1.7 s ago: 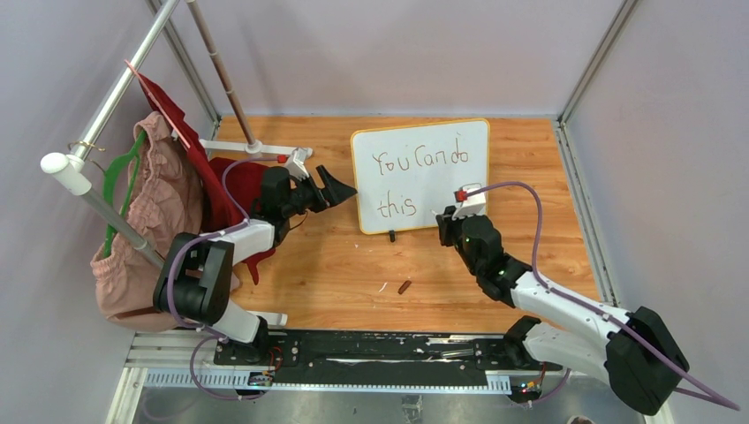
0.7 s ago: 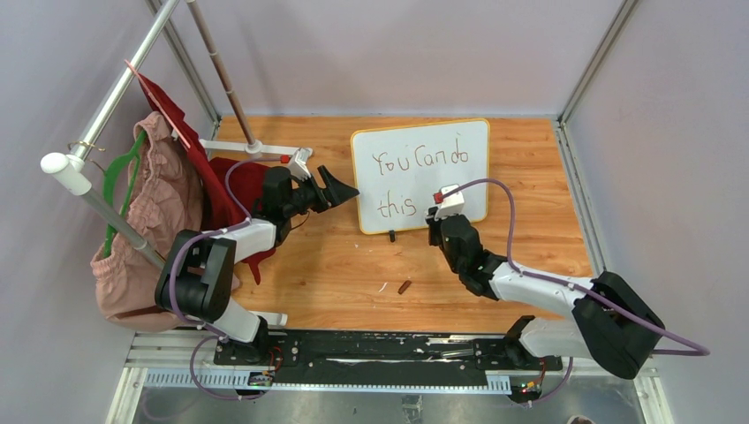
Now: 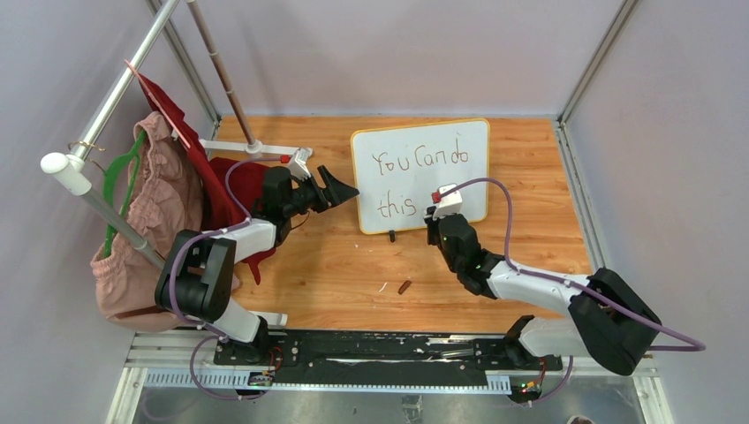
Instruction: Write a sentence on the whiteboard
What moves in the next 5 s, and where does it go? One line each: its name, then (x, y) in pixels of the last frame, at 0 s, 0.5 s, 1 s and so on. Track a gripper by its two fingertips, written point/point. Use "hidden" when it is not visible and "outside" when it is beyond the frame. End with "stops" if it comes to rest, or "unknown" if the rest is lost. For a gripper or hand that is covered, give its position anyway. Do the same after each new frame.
white marker pen: (437, 223) (436, 223) (435, 223) (435, 223) (436, 223) (439, 224) (452, 235) (466, 251) (472, 254) (478, 257) (478, 258)
robot's left gripper: (343, 197)/(357, 190) (343, 197)/(357, 190) (344, 197)/(358, 190) (344, 197)/(358, 191) (344, 197)/(358, 191) (344, 197)/(358, 191) (344, 197)/(358, 190) (328, 199)/(347, 194) (345, 225)/(373, 241) (358, 251)/(385, 274) (369, 264)/(394, 285)
robot's right gripper: (428, 214)/(431, 214) (428, 215)/(431, 214) (429, 214)/(431, 214) (429, 214)/(431, 214) (429, 214)/(431, 214) (430, 214)/(432, 213) (444, 217)/(447, 216) (459, 247)/(461, 246) (459, 249)/(462, 249) (472, 253)/(475, 252) (472, 254)/(475, 254)

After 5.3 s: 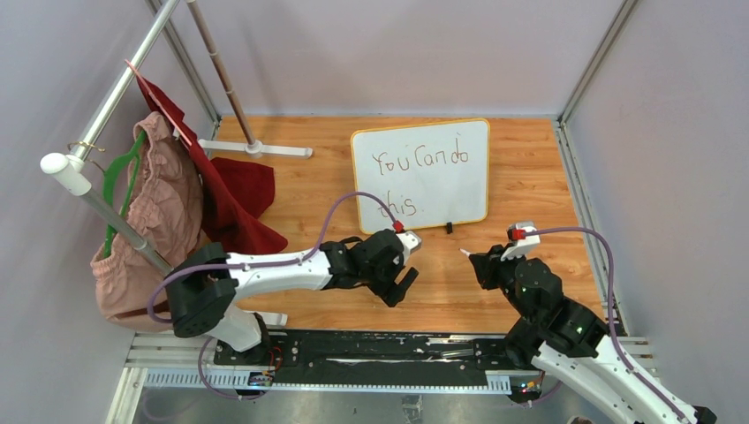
robot's left gripper: (382, 276)/(403, 297) (397, 281)/(412, 295) (402, 282)/(411, 291) (399, 282)/(403, 285) (389, 273)/(393, 274) (382, 275)/(394, 275) (380, 273)/(394, 277) (381, 274)/(391, 277) (384, 275)/(389, 277) (382, 271)/(386, 272) (382, 209)/(387, 209)

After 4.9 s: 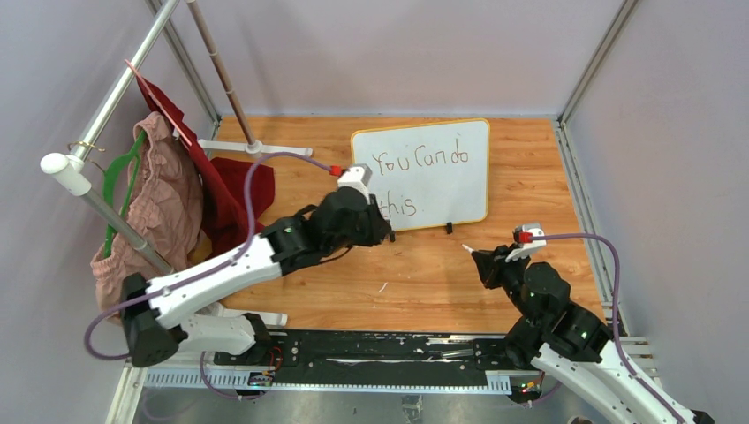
white marker pen: (481, 257) (452, 203) (420, 204) (415, 204) (404, 216) (392, 220) (389, 213) (385, 210) (382, 209) stops
red-brown marker cap: hidden (382, 180) (355, 150) (347, 138) (350, 144) (344, 147) (340, 148) (339, 151) stops
robot's left gripper: (384, 225)/(389, 225) (380, 175)/(383, 176) (347, 140)/(349, 141) (344, 129)/(345, 131) (353, 137)/(352, 137) (344, 142)/(342, 142) (339, 143)/(337, 143) (339, 146)/(336, 146) stops
robot's right gripper: (476, 250)/(478, 250) (446, 196)/(449, 195) (431, 183)/(435, 180) (407, 200)/(411, 197) (402, 212)/(406, 208) (381, 221)/(384, 217) (386, 210)/(390, 206) (380, 208)/(384, 204) (375, 205)/(379, 202) stops

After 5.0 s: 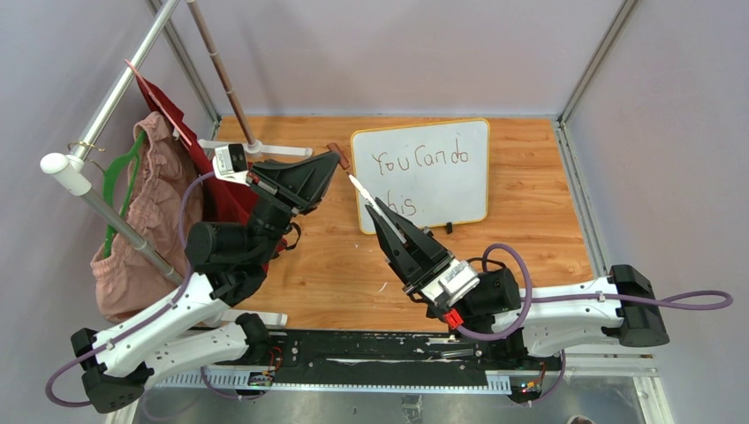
robot's right gripper: (369, 204)/(373, 200) (368, 204)/(372, 200) (368, 203)/(372, 200) (369, 202)/(373, 199) (368, 202)/(372, 198) (365, 200)/(369, 197) (358, 198)/(362, 195) stops

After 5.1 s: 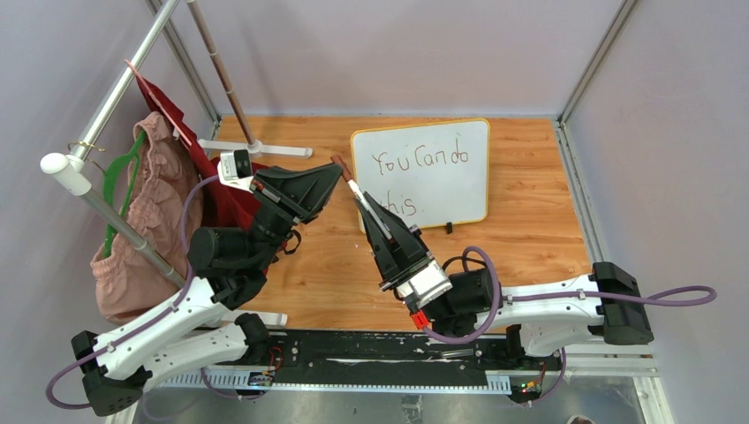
robot's left gripper: (344, 163)/(341, 164) (346, 164)/(345, 164) (351, 164)/(351, 164) (348, 163)/(347, 164) (348, 165)/(343, 167) (351, 158)/(341, 163) (355, 151)/(349, 155) (354, 152)/(351, 154) (352, 153)/(351, 153) (352, 154)/(350, 155) (345, 153)/(343, 154)

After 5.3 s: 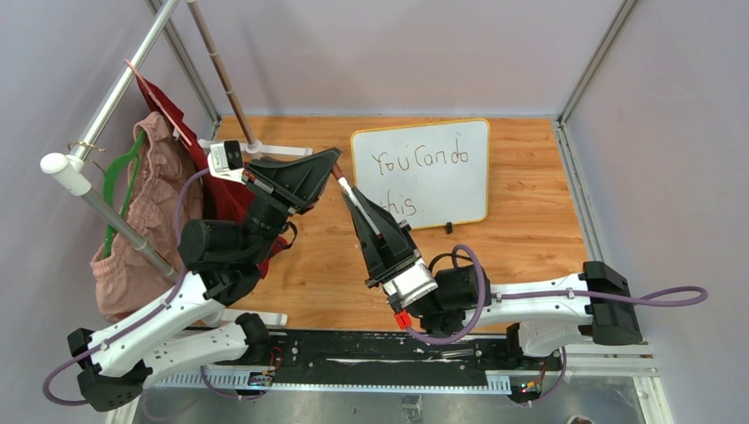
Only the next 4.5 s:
robot's left gripper: (343, 153)/(341, 154) (347, 154)/(344, 155) (336, 156)/(333, 157) (351, 177)/(345, 181) (328, 165)/(326, 168) (334, 166)/(334, 168) (335, 167)/(335, 167) (343, 160)/(343, 160) (339, 157)/(338, 157) (350, 179)/(349, 180)

